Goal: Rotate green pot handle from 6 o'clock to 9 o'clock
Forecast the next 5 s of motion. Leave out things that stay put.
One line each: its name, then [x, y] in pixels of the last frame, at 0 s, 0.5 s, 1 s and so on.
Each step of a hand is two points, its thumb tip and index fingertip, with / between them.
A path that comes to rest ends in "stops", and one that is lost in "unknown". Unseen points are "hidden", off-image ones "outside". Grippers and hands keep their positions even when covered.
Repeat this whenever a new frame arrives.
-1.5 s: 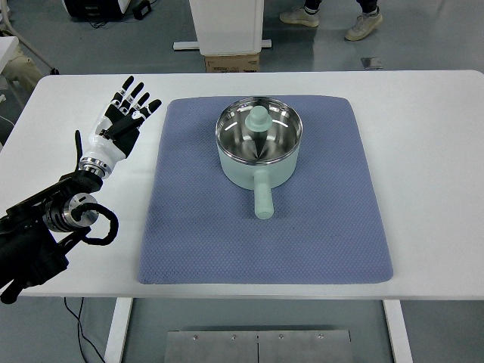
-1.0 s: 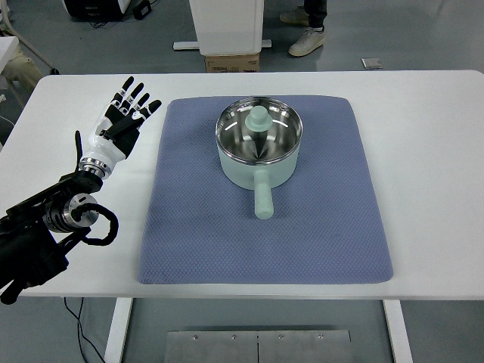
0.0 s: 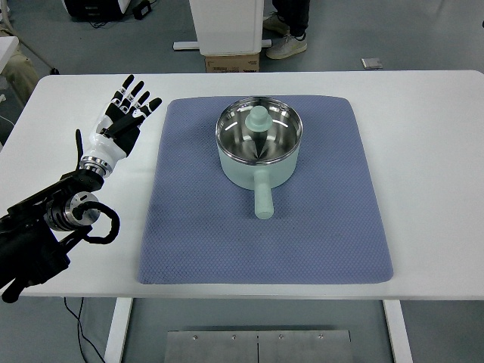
black and white robot hand: [160, 100]/[132, 76] [164, 96]/[138, 60] [169, 93]/[144, 45] [179, 93]/[158, 34] [197, 100]/[184, 29] [214, 105]/[210, 22] [230, 121]/[238, 30] [245, 146]/[265, 51] [249, 186]/[288, 99] [248, 209]/[297, 131] [245, 224]/[301, 156]

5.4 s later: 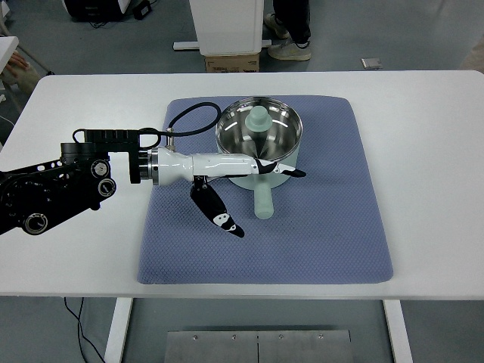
black and white robot hand: [243, 235]/[305, 175] [241, 238]/[308, 187] [240, 242]/[310, 200] [235, 244]/[306, 209] [230, 240]/[303, 212] [228, 229]/[300, 205] [228, 228]/[301, 213] [222, 224]/[294, 212] [216, 219]/[289, 207] [217, 223]/[291, 212] [208, 219]/[281, 209]

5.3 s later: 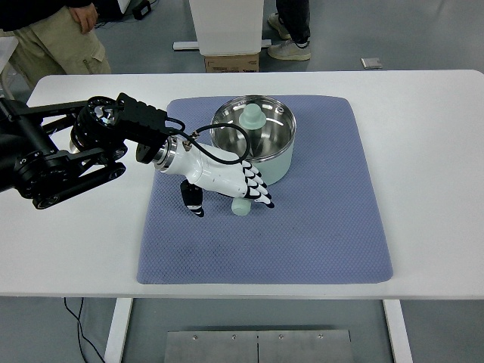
green pot with lid: [253, 145] [248, 142] [247, 139] [245, 138] [244, 135] [243, 132] [240, 128] [237, 124] [232, 122] [227, 120] [226, 119]
black and white robot hand: [202, 216]/[273, 206] [191, 212]/[262, 205] [188, 207]/[258, 203] [184, 205]/[254, 204] [177, 199]/[245, 203] [173, 193]/[241, 197] [164, 185]/[232, 186] [149, 179]/[217, 178] [132, 176]/[198, 175] [113, 167]/[179, 163] [103, 163]/[169, 157]

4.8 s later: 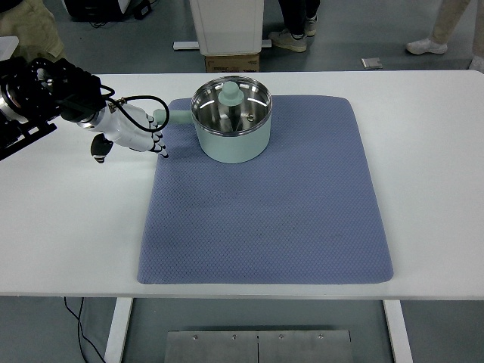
black and white robot hand: [101, 163]/[167, 157] [120, 172]/[186, 165] [160, 196]/[229, 185] [195, 200]/[266, 180] [223, 180]/[289, 134] [212, 120]/[243, 49] [184, 96]/[185, 21] [169, 94]/[160, 23] [152, 84]/[126, 27] [163, 79]/[127, 33] [162, 82]/[124, 43]

